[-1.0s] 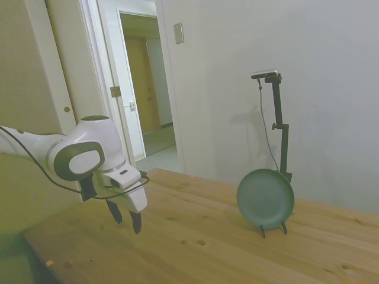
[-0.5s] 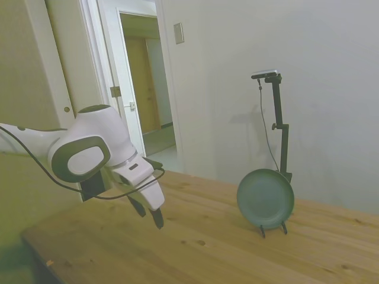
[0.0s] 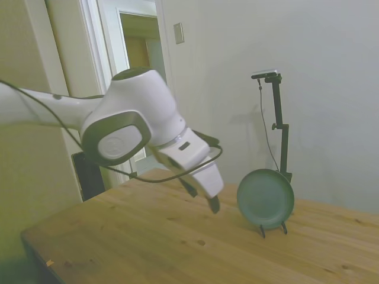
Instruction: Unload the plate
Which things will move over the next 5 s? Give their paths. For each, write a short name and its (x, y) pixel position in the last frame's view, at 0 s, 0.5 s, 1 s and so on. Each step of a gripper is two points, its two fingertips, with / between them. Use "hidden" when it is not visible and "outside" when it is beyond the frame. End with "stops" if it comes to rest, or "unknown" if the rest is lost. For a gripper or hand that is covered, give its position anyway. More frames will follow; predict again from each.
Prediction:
green plate: (265, 199) (265, 199) (265, 199) (265, 199) (265, 199) (265, 199) (265, 199) (265, 199) (266, 197) (266, 195) (246, 189)
gripper: (216, 210)/(196, 195) (256, 193)/(233, 180) (263, 181)/(240, 169) (264, 167)/(244, 157) (256, 171)/(238, 159) (255, 179)/(237, 167) (254, 182)/(236, 169) (251, 179)/(240, 171) (249, 177)/(245, 175) (247, 173)/(247, 173) (238, 147)/(238, 147)

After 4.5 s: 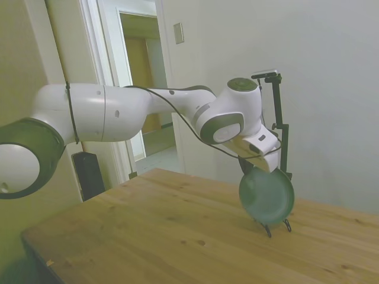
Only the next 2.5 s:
green plate: (266, 195) (246, 189) (226, 183) (216, 194) (220, 202) (223, 207)
gripper: (247, 173)/(247, 173) (238, 147)/(238, 147) (208, 144)/(208, 144) (201, 175)/(201, 175) (201, 188)/(201, 188) (204, 195)/(204, 195)

